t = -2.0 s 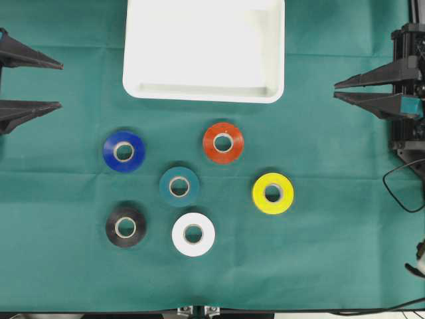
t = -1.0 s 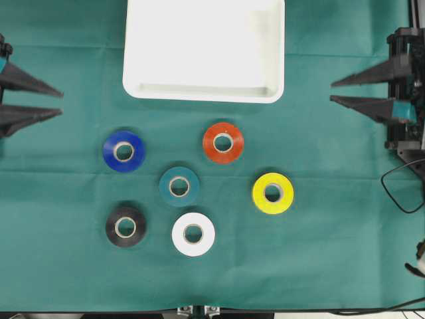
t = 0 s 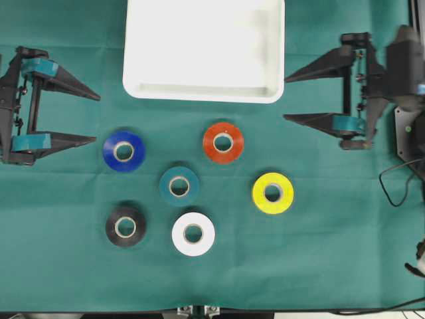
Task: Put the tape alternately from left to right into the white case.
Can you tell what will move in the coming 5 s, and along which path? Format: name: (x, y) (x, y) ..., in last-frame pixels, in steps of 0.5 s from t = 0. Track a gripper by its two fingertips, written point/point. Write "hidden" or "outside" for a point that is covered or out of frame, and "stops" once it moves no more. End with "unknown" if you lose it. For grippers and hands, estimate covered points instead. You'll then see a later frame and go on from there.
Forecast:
robot's left gripper: (99, 96)/(93, 142) (106, 107)/(102, 149) (109, 110)/(105, 151) stops
robot's right gripper: (288, 122)/(288, 78) (261, 129)/(262, 86) (248, 140)/(248, 99) (240, 166)/(240, 127) (234, 171)/(234, 132) (226, 173)/(226, 137) (224, 178)/(225, 142) (225, 179)/(227, 144) (223, 177)/(225, 144) (219, 165)/(220, 153) (219, 163)/(219, 150)

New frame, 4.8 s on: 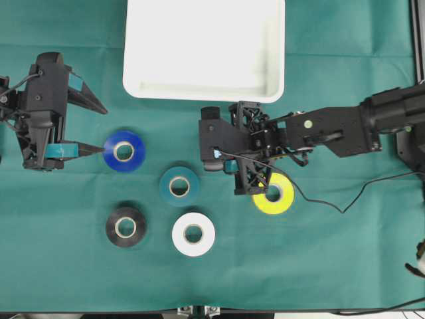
red tape roll: hidden (218, 141) (217, 98) (211, 66) (205, 66) stops
robot's left gripper: (107, 111)/(103, 152) (106, 111)/(102, 152) (106, 111)/(103, 152) (104, 112)/(102, 152) (104, 112)/(101, 152) (104, 112)/(101, 152) (103, 112)/(101, 152) (103, 112)/(100, 152) (102, 112)/(99, 152) (102, 113)/(100, 152) (97, 137)/(94, 176)
robot's right gripper: (220, 164)/(221, 152) (219, 162)/(219, 149) (214, 120)/(216, 107) (204, 85)/(207, 72) (201, 86)/(204, 74) (200, 85)/(203, 73) (199, 92)/(204, 67) (195, 105)/(199, 77) (202, 145)/(202, 116) (213, 157)/(212, 128) (214, 156)/(212, 128)

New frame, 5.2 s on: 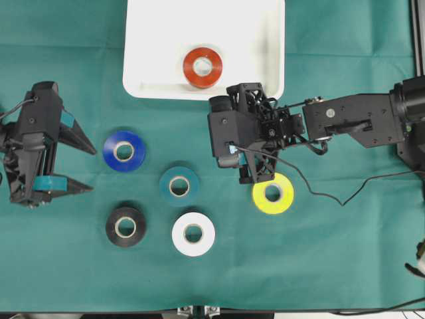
black tape roll: (126, 227) (126, 227) (126, 227) (126, 227) (126, 225) (126, 223) (125, 221) (126, 224) (136, 180) (145, 131) (157, 80)
robot's left gripper: (97, 152)/(91, 191) (116, 176)/(111, 214) (132, 196)/(126, 233) (139, 198)/(133, 234) (134, 197)/(128, 229) (132, 206)/(131, 211) (133, 208)/(132, 211) (136, 211)/(136, 214) (143, 168)/(143, 171) (152, 112)/(152, 115) (162, 62)/(162, 65)
robot's right gripper: (216, 157)/(214, 128) (220, 158)/(218, 130) (223, 159)/(222, 131) stops

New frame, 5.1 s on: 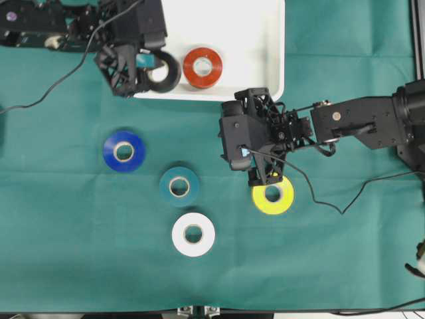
black tape roll: (159, 71) (168, 38) (168, 28) (168, 25) stops
robot's left gripper: (164, 54)/(164, 57) (173, 20)/(174, 23) (169, 8)/(169, 11) outside/(175, 19) outside/(167, 29) (160, 40)/(162, 76) (150, 86)/(145, 121) (145, 95)/(140, 131) stops
robot's right gripper: (224, 160)/(222, 133) (224, 160)/(223, 133) (223, 161)/(222, 133) (224, 161)/(224, 133) (224, 161)/(223, 134) (224, 161)/(223, 134) (223, 161)/(223, 134) (224, 161)/(224, 134) (221, 181)/(222, 153) (217, 210)/(222, 182) (196, 229)/(209, 190)

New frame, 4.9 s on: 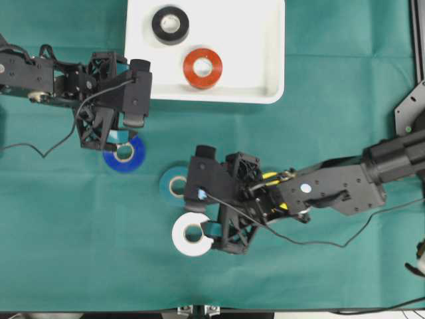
white tape roll: (193, 234) (193, 234) (193, 234) (193, 234) (197, 232) (201, 228) (207, 215) (221, 178) (239, 125) (248, 80) (249, 66)
robot's right gripper: (199, 229)/(211, 190) (183, 234)/(203, 198) (184, 237)/(205, 203) (190, 234)/(211, 200) (197, 223)/(204, 211) (203, 221)/(210, 209) (208, 211)/(215, 198) (219, 167)/(226, 154) (242, 114)/(251, 103) (247, 68)/(256, 58) (251, 57)/(260, 47)

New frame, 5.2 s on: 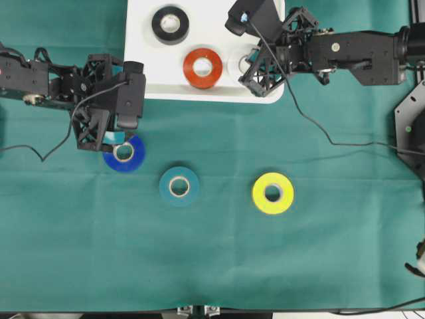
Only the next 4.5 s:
robot's left gripper: (141, 98)/(136, 133) (141, 98)/(136, 133) (140, 98)/(136, 133) (140, 98)/(136, 133) (140, 101)/(136, 136) (136, 108)/(133, 142) (134, 113)/(131, 148) (128, 117)/(127, 151) (127, 123)/(126, 155) (125, 137)/(125, 142)
robot's right gripper: (250, 57)/(260, 48) (246, 62)/(263, 45) (242, 65)/(265, 40) (230, 78)/(251, 51) (225, 118)/(240, 86) (219, 152)/(229, 117) (223, 161)/(231, 125) stops

